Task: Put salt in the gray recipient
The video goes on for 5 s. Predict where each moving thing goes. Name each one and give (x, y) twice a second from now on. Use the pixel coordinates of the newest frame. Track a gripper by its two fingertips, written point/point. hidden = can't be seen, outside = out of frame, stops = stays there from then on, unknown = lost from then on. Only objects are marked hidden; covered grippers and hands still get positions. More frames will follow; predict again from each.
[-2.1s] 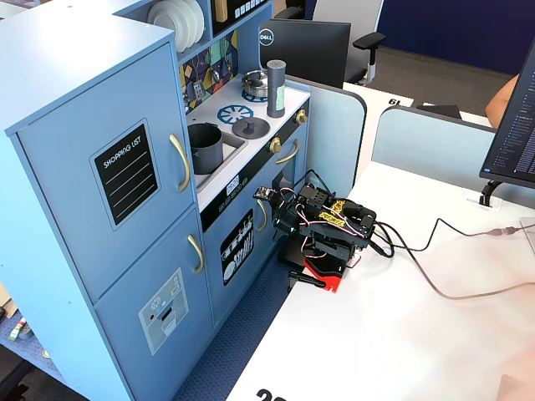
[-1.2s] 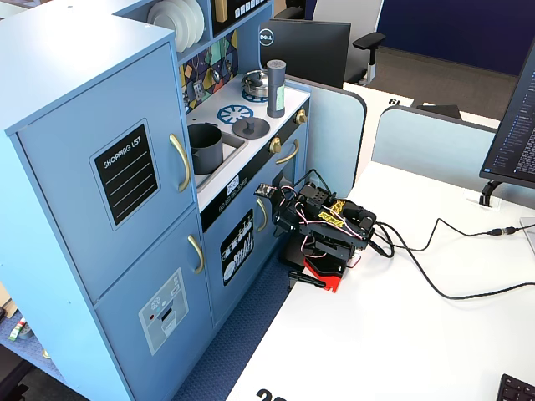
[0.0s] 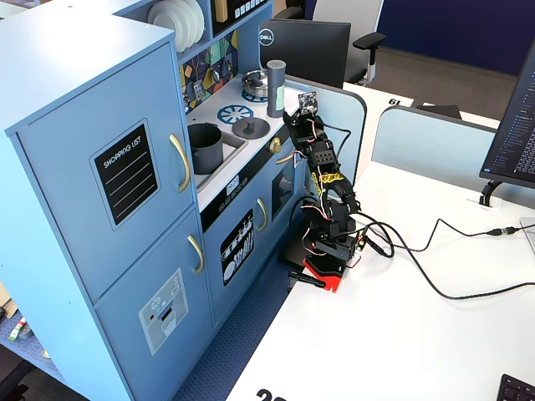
gray cylindrical salt shaker: (276, 89) (276, 89) (276, 89) (276, 89) (276, 88) (270, 85) (249, 85) (221, 90) (205, 93) (190, 96) (187, 101)
black robot gripper: (284, 112)/(293, 114) (271, 106)/(295, 111) (266, 99)/(290, 100) (260, 92)/(285, 92) (260, 88)/(281, 88) (258, 83)/(276, 83) (234, 83)/(252, 80) (206, 87)/(222, 84) (193, 87)/(208, 90) (180, 87)/(193, 96) (180, 85)/(188, 106)

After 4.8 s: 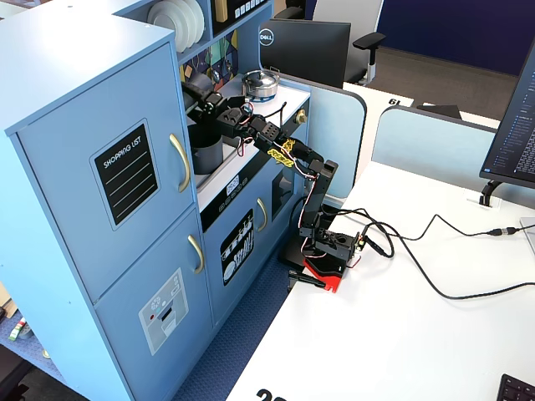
gray cylindrical salt shaker: (187, 99) (187, 106) (188, 114) (188, 102) (189, 110) (188, 104) (189, 111) (199, 107) (214, 92) (253, 84) (279, 79)
black robot gripper: (179, 84)/(190, 101) (181, 88)/(186, 112) (184, 97)/(184, 124) (187, 85)/(183, 114) (187, 95)/(183, 122) (188, 87)/(183, 116) (186, 94)/(184, 123) (193, 92)/(197, 114) (204, 78)/(217, 92) (238, 79)/(258, 82) (266, 76)/(286, 77)

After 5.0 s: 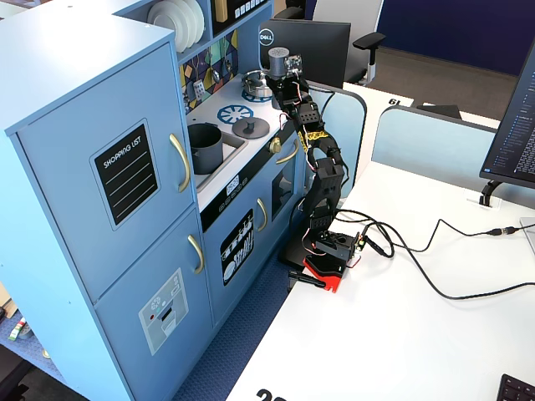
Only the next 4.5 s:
gray cylindrical salt shaker: (279, 79) (274, 88) stops
black robot gripper: (266, 76)/(286, 77) (262, 87)/(281, 86) (259, 87)/(279, 86) (258, 87)/(278, 86) (257, 90)/(279, 88) (256, 93)/(282, 90) (262, 102)/(288, 98) (267, 142)/(281, 139) (267, 204)/(272, 201) (271, 237)/(274, 234)

